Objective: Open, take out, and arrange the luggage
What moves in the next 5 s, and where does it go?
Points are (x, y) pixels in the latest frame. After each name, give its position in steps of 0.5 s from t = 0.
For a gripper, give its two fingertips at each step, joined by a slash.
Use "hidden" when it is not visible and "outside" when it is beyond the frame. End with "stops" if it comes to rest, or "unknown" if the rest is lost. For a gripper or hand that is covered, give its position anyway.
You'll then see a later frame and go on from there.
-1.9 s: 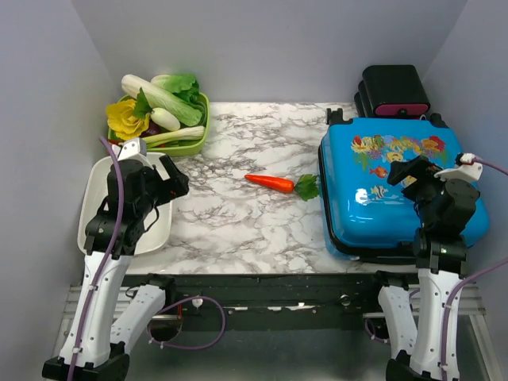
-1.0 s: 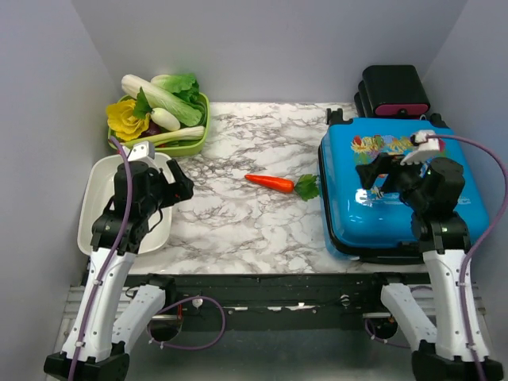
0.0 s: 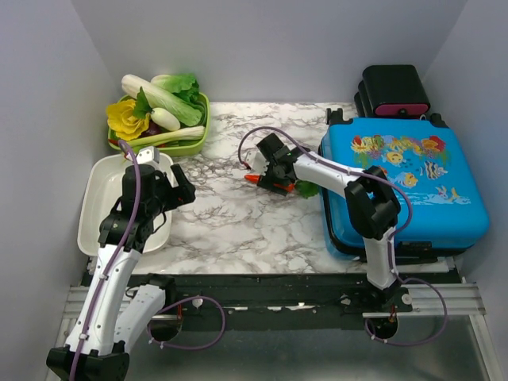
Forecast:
orange toy carrot: (281, 184) (270, 137) (272, 111) (273, 102) stops
blue fish-print suitcase: (402, 188) (401, 184) (401, 181) (401, 179) (401, 179) (401, 179) (397, 177) (359, 164) (338, 160) stops
robot's left gripper: (167, 194)/(193, 187) (161, 186)/(189, 180) (164, 182)/(192, 178) (176, 180)/(202, 174) (216, 172)/(238, 168) (273, 154)/(295, 155) (303, 147)/(326, 148) (298, 148)/(320, 149) (271, 151)/(294, 152) (250, 143)/(273, 143) (246, 140)/(267, 137)
robot's right gripper: (281, 190)/(287, 172) (274, 147)/(277, 137) (279, 118)/(291, 99) (349, 94)/(381, 95) (435, 144)/(459, 164) (457, 161)/(479, 183) (450, 161)/(472, 177) (406, 154)/(428, 163) (372, 148)/(394, 152) (367, 150)/(390, 161) (401, 149)/(419, 166)

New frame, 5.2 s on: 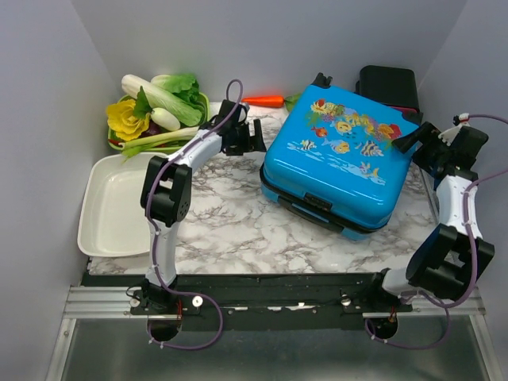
blue fish-print suitcase: (336, 160) (330, 160) (314, 169) (299, 175) (287, 178) stops
black and pink drawer box: (387, 102) (385, 102) (376, 100) (367, 101) (359, 103) (356, 103) (356, 103) (356, 103) (365, 104) (376, 104) (384, 105)
robot's left gripper: (245, 153)/(265, 150) (239, 171)/(260, 167) (222, 184)/(244, 183) (185, 202)/(211, 202) (176, 197)/(203, 193) (177, 186)/(205, 179) (178, 189)/(206, 182) (181, 187)/(209, 181) (181, 183)/(209, 177) (182, 178)/(210, 172) (180, 200)/(206, 193)
robot's right gripper: (393, 143)/(409, 156) (382, 145)/(400, 154) (362, 146)/(383, 153) (325, 141)/(345, 147) (322, 147)/(346, 152) (344, 128)/(371, 129) (347, 124)/(373, 117) (345, 119)/(369, 110) (375, 119)/(401, 117) (409, 115)/(434, 121) (386, 128)/(413, 136)

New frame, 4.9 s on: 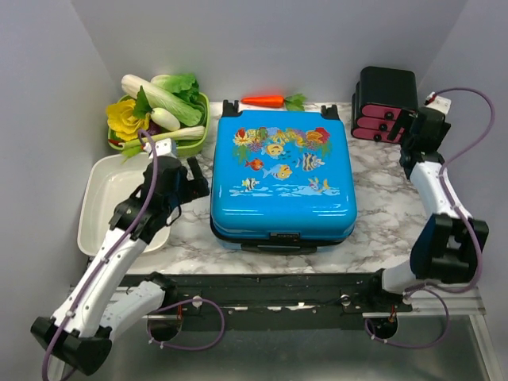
blue fish-print suitcase: (283, 179) (291, 172) (299, 165) (305, 158) (304, 155) (303, 153) (302, 152) (301, 150) (280, 152) stops
robot's left gripper: (179, 188)/(206, 181) (195, 238)/(214, 229) (221, 235)/(239, 225) (221, 207)/(241, 196) (204, 195)/(224, 183) (252, 230)/(271, 216) (268, 228)/(285, 211) (276, 212)/(276, 212) (233, 205)/(233, 205) stops
robot's right gripper: (397, 130)/(423, 139) (337, 108)/(362, 109) (302, 100)/(324, 101) (314, 103)/(338, 100) (330, 116)/(356, 119) (378, 154)/(401, 170) (388, 151)/(409, 170) (378, 151)/(401, 167) (327, 166)/(350, 163) (310, 222)/(327, 214) (305, 226)/(319, 219)

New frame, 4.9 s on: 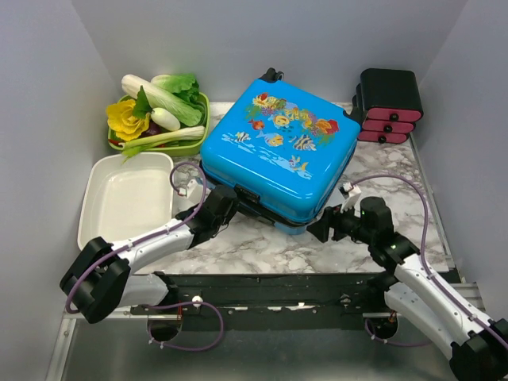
blue fish-print suitcase: (279, 152) (281, 151) (282, 150) (282, 150) (282, 150) (283, 151) (285, 152) (289, 158) stops
robot's left gripper: (234, 204)/(234, 204) (233, 201)/(233, 201) (234, 199)/(234, 199) (234, 199)/(234, 199) (235, 199)/(235, 199) (235, 199)/(235, 199) (241, 206)/(241, 206) (244, 234)/(264, 224) (212, 170)/(238, 159) (230, 93)/(255, 89) (242, 86)/(264, 84)
robot's right gripper: (308, 227)/(321, 221) (303, 224)/(313, 217) (303, 222)/(308, 218) (306, 221)/(307, 220) (300, 228)/(300, 228) (280, 229)/(280, 229) (276, 223)/(276, 223) (297, 230)/(297, 230) (304, 231)/(304, 231) stops

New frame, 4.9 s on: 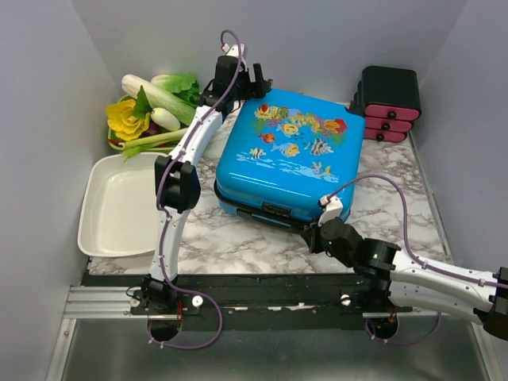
robot's left gripper: (241, 88)/(263, 86) (249, 91)/(258, 90) (234, 115)/(240, 115) (231, 136)/(236, 135) (270, 181)/(273, 181) (209, 171)/(226, 164) (209, 157)/(222, 150) (225, 153)/(236, 149) (219, 150)/(231, 146) (222, 147)/(233, 143) (218, 145)/(229, 141)
robot's right gripper: (303, 232)/(303, 232) (299, 231)/(299, 231) (283, 229)/(283, 229) (287, 230)/(287, 230) (274, 229)/(274, 229) (279, 226)/(279, 226) (280, 226)/(280, 226) (270, 225)/(270, 225) (259, 220)/(259, 220) (255, 217)/(255, 217) (243, 212)/(243, 212)

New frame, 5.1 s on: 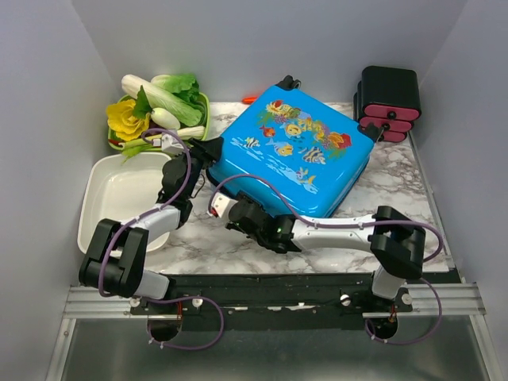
blue fish-print suitcase: (290, 157) (320, 167) (324, 168) (324, 168) (324, 168) (325, 168) (326, 167) (327, 166) (314, 166) (307, 167) (307, 167)
robot's left gripper: (216, 144)/(226, 140) (246, 180)/(261, 179) (231, 210)/(248, 211) (281, 236)/(302, 242) (305, 236)/(319, 239) (306, 234)/(315, 235) (298, 229)/(306, 229) (307, 226)/(307, 226) (271, 224)/(271, 224) (259, 220)/(259, 220) (260, 219)/(260, 219)
robot's right gripper: (240, 210)/(240, 210) (220, 194)/(236, 175) (283, 168)/(311, 159) (382, 149)/(409, 163) (376, 162)/(401, 176) (376, 162)/(401, 175) (377, 160)/(402, 174) (378, 160)/(403, 174) (378, 161)/(404, 173) (307, 195)/(325, 175) (271, 254)/(274, 228)

